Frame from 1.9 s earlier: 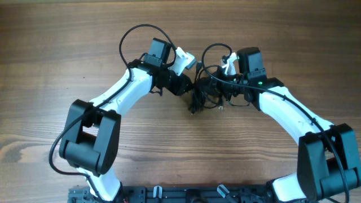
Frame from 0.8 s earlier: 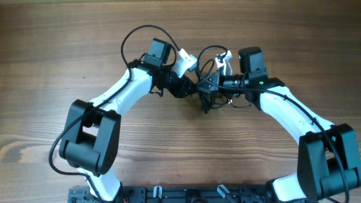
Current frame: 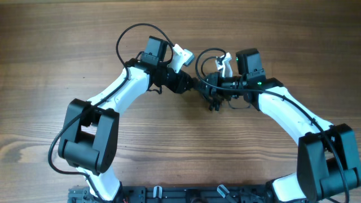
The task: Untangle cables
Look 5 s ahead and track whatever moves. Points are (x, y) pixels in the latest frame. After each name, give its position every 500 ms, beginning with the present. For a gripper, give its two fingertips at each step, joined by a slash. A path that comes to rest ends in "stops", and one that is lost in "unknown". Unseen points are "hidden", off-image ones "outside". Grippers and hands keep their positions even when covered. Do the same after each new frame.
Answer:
robot's left gripper: (188, 80)/(194, 85) (188, 80)/(195, 84) (187, 73)/(195, 77) (185, 74)/(194, 77) (185, 74)/(193, 77) (185, 74)/(193, 77) (185, 74)/(193, 77) (185, 74)/(193, 77) (190, 76)/(196, 79) (199, 75)/(201, 76) (198, 78)/(200, 79)
robot's right gripper: (194, 86)/(199, 89) (203, 76)/(208, 81) (214, 80)/(221, 84) (206, 84)/(212, 87) (212, 83)/(214, 84) (214, 76)/(219, 77) (215, 77)/(222, 78) (205, 82)/(210, 83) (204, 82)/(211, 84) (201, 80)/(206, 81) (216, 73)/(219, 74)

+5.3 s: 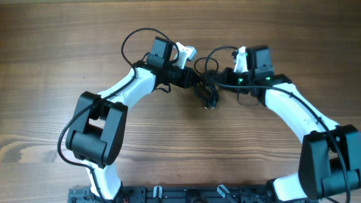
robot's left gripper: (198, 79)/(200, 79) (198, 79)/(200, 79) (198, 79)/(200, 79) (199, 79)/(201, 80) (199, 79)/(201, 80) (200, 80)/(202, 81) (200, 80)/(202, 81) (199, 79)/(202, 81) (197, 81)/(203, 84) (199, 83)/(203, 87) (199, 81)/(203, 84)
robot's right gripper: (215, 80)/(217, 81) (207, 82)/(209, 83) (205, 79)/(209, 81) (203, 81)/(205, 82) (203, 81)/(205, 83) (202, 77)/(206, 78) (206, 80)/(207, 81) stops

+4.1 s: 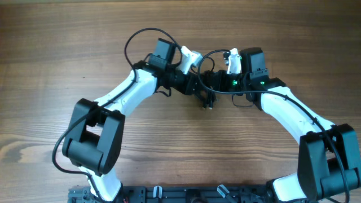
robot's left gripper: (200, 84)/(204, 87) (198, 82)/(203, 85) (199, 80)/(203, 83) (198, 79)/(204, 83) (198, 78)/(202, 80) (200, 78)/(202, 79) (203, 83)/(205, 84) (201, 79)/(208, 85) (202, 74)/(209, 80) (203, 72)/(209, 77) (206, 72)/(212, 78)
robot's right gripper: (208, 80)/(208, 81) (208, 80)/(208, 80) (208, 80)/(208, 80) (208, 80)/(208, 80) (208, 80)/(208, 80) (205, 76)/(209, 77) (207, 75)/(209, 76) (210, 74)/(212, 74) (209, 75)/(212, 76) (206, 71)/(214, 74) (207, 66)/(212, 68)

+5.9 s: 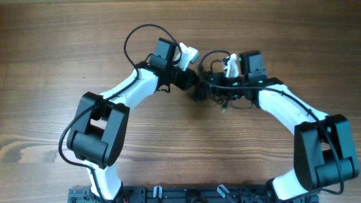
tangled black cable bundle: (209, 88) (206, 95) (207, 98) (212, 96) (215, 94) (215, 93) (215, 93) (215, 93) (215, 93) (214, 93) (210, 89)
robot's left gripper: (194, 77)/(198, 79) (192, 72)/(195, 73) (201, 75)/(204, 77) (201, 78)/(205, 81) (206, 89)/(209, 91) (206, 90)/(209, 93) (206, 90)/(209, 93) (206, 90)/(209, 93) (206, 90)/(209, 93) (206, 90)/(209, 92) (205, 79)/(210, 82)
robot's right gripper: (200, 87)/(206, 90) (193, 88)/(199, 91) (200, 86)/(206, 90) (216, 84)/(220, 87) (214, 77)/(221, 83) (217, 79)/(220, 81) (217, 80)/(219, 82) (216, 80)/(219, 83) (215, 81)/(217, 83) (216, 82)/(216, 82) (211, 81)/(211, 81)

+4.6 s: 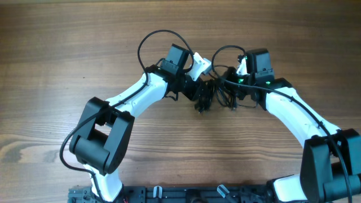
tangled black cable bundle: (214, 92) (209, 89) (206, 94) (203, 97) (203, 97) (202, 97) (201, 98) (199, 101) (198, 103) (199, 103) (200, 101)
robot's left gripper: (206, 89)/(209, 92) (203, 75)/(208, 79) (193, 90)/(198, 95) (194, 87)/(201, 95) (200, 92)/(201, 93) (196, 91)/(197, 92) (199, 93)/(200, 94) (201, 93)/(201, 94) (196, 96)/(198, 99) (189, 94)/(192, 99) (191, 94)/(192, 95)
robot's right gripper: (216, 82)/(216, 82) (209, 82)/(209, 82) (205, 86)/(205, 86) (203, 90)/(203, 90) (203, 89)/(204, 89) (200, 91)/(204, 91) (203, 92)/(205, 92) (208, 93)/(209, 94) (208, 93)/(211, 94) (207, 94)/(210, 94) (206, 94)/(209, 95)

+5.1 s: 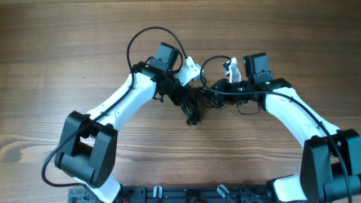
robot's left gripper: (191, 94)/(192, 95) (192, 95)/(192, 95) (192, 95)/(193, 95) (193, 95)/(193, 95) (192, 95)/(192, 95) (192, 94)/(192, 95) (191, 94)/(191, 94) (191, 93)/(191, 93) (193, 88)/(193, 89) (193, 88)/(193, 88) (189, 87)/(189, 88)
robot's right gripper: (205, 94)/(209, 95) (201, 88)/(205, 90) (196, 92)/(199, 94) (198, 91)/(199, 92) (198, 93)/(198, 93) (197, 92)/(197, 92) (196, 91)/(197, 92) (196, 91)/(196, 91) (198, 91)/(199, 91) (211, 88)/(211, 88) (215, 84)/(220, 87)

